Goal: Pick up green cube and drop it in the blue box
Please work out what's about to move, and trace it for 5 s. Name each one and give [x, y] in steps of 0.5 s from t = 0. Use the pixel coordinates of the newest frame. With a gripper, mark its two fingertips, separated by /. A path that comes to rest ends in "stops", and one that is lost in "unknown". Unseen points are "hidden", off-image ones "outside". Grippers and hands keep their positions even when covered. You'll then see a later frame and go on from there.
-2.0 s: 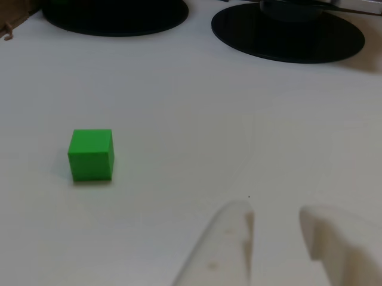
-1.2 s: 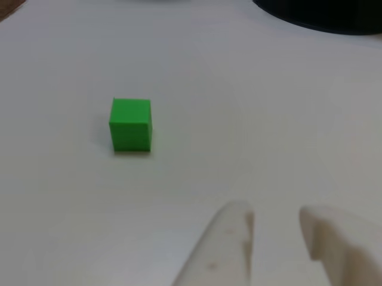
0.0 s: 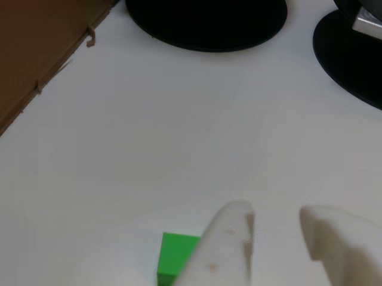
green cube: [181, 263] [183, 276] [185, 235] [186, 206] [207, 220] [208, 214] [240, 182] [247, 167] [280, 167] [314, 158] [324, 173]
white robot gripper: [243, 203]/[306, 208] [243, 203]/[306, 208] [243, 203]/[306, 208] [243, 203]/[306, 208] [243, 203]/[306, 208] [243, 203]/[315, 206] [243, 203]/[381, 212] [243, 203]/[381, 217] stops

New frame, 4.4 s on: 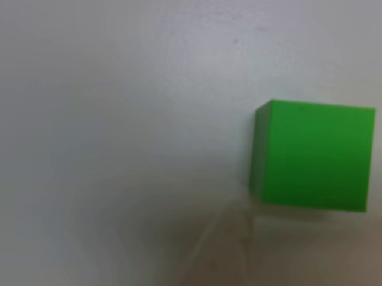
green cube: [312, 155] [322, 170] [336, 181] [355, 184] [374, 186] [381, 198] [381, 215] [381, 240] [381, 253] [355, 250] [329, 247]
white robot gripper: [243, 203]/[381, 217] [243, 203]/[381, 217] [243, 203]/[381, 217] [243, 203]/[381, 217] [243, 203]/[381, 217] [243, 203]/[381, 217] [243, 203]/[381, 217] [243, 203]/[381, 217] [243, 203]/[381, 216] [243, 203]/[371, 208] [243, 203]/[358, 202]

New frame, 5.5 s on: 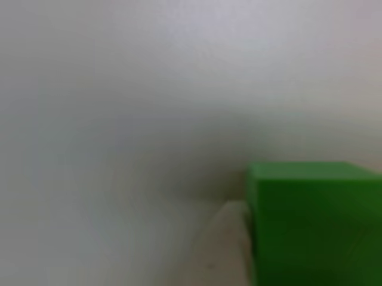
green cube: [331, 248] [331, 248] [331, 247] [331, 247] [331, 247] [331, 247] [331, 247] [331, 247] [331, 247] [331, 247] [285, 194]
white robot gripper: [243, 203]/[355, 202] [243, 203]/[355, 202] [243, 203]/[355, 202] [243, 203]/[355, 202] [243, 203]/[355, 202] [243, 203]/[355, 202] [243, 203]/[355, 202] [243, 203]/[355, 202] [243, 203]/[355, 202] [243, 203]/[355, 202] [243, 203]/[364, 202]

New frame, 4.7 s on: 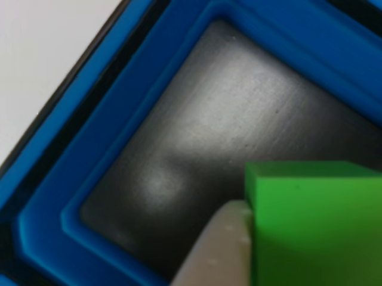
green cube: [331, 247] [245, 148] [240, 142] [234, 114] [226, 82] [251, 43] [269, 33] [274, 17] hidden [356, 38] hidden
white robot gripper: [243, 203]/[355, 202] [243, 203]/[373, 202] stops

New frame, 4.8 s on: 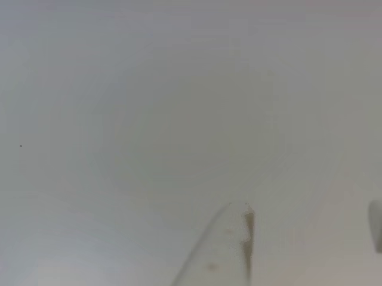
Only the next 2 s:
white robot gripper: [243, 203]/[374, 202] [243, 203]/[374, 202] [243, 203]/[374, 203] [243, 203]/[350, 204] [243, 203]/[326, 206]

